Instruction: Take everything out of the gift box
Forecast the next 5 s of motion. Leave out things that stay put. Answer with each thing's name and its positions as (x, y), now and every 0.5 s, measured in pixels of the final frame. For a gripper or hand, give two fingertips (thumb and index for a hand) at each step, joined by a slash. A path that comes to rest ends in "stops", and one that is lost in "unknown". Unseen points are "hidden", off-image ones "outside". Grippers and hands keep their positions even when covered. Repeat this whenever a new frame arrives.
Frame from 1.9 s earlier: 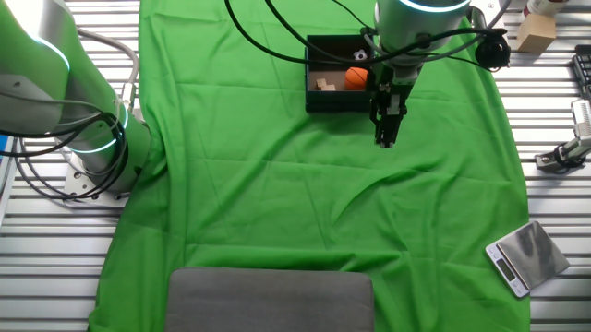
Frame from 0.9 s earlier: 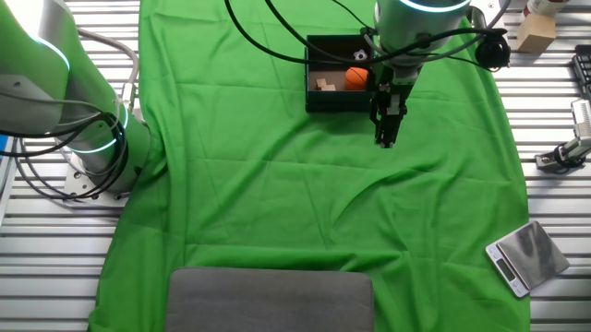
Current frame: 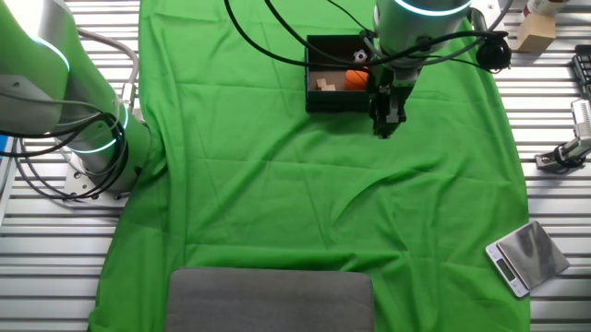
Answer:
gripper: (375, 105)/(378, 133) (376, 117)/(377, 123) stops

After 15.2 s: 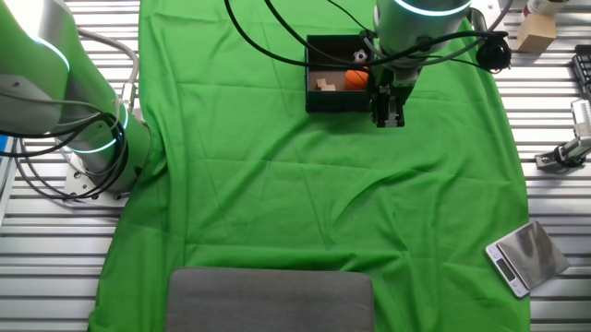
orange toy basketball: (356, 78) (356, 78) (356, 78) (345, 70) (333, 61) (327, 58) (326, 57) (325, 57) stops
small toy soccer ball: (360, 56) (360, 56) (360, 56) (360, 56) (360, 56) (357, 64) (352, 77) (345, 79) (335, 78) (333, 77) (338, 75)
human hand on the left: outside outside outside outside (352, 29)/(339, 50) (349, 28)/(336, 48) (345, 26)/(332, 46) (344, 34)/(331, 52) (343, 49)/(332, 64) (345, 55)/(334, 70) (348, 55)/(337, 70)
human hand on the right: outside (541, 42)/(519, 37) (414, 76)/(395, 66) (393, 66)/(379, 65) (372, 56)/(364, 64) (364, 52)/(356, 64) (364, 52)/(355, 64) (375, 51)/(365, 62) (395, 49)/(381, 57) outside outside

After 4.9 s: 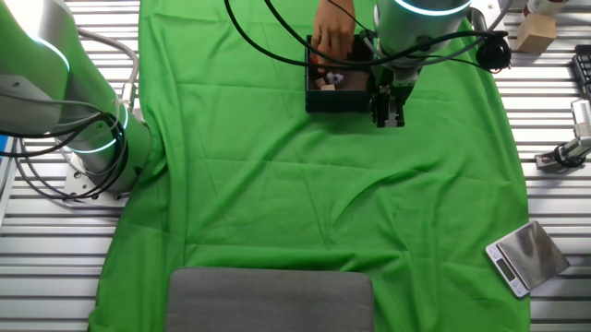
small toy soccer ball: (334, 77) (353, 67) (361, 60) stops
human hand on the left: (347, 55)/(336, 70) (352, 54)/(343, 67) (345, 60)/(336, 73) (331, 72)/(320, 84) (333, 78)/(322, 85) (350, 59)/(342, 74) (358, 27)/(352, 45) (361, 19)/(353, 30) (362, 10)/(355, 14) (368, 11)/(361, 15) (376, 13)/(368, 16)

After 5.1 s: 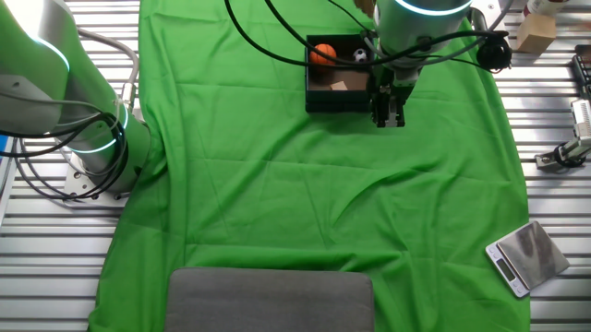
medium wooden cube: (339, 89) (334, 88) (324, 86) (323, 86) (323, 86) (322, 87) stops
large wooden cube: (536, 34) (533, 39) (528, 41) (517, 36) hidden (351, 81) (348, 81) stops
human hand on the left: (378, 13)/(369, 17) (367, 37)/(356, 43) (372, 68)/(359, 76) (468, 22)/(454, 31) (412, 34)/(394, 46) (372, 65)/(350, 81) (358, 65)/(336, 89) (346, 55)/(329, 72) (341, 48)/(329, 54) (347, 47)/(336, 52) (354, 45)/(343, 50)
human hand on the right: outside (542, 48)/(519, 17) (542, 47)/(515, 13) (527, 40)/(508, 10) (510, 39)/(502, 7) outside outside outside outside outside outside

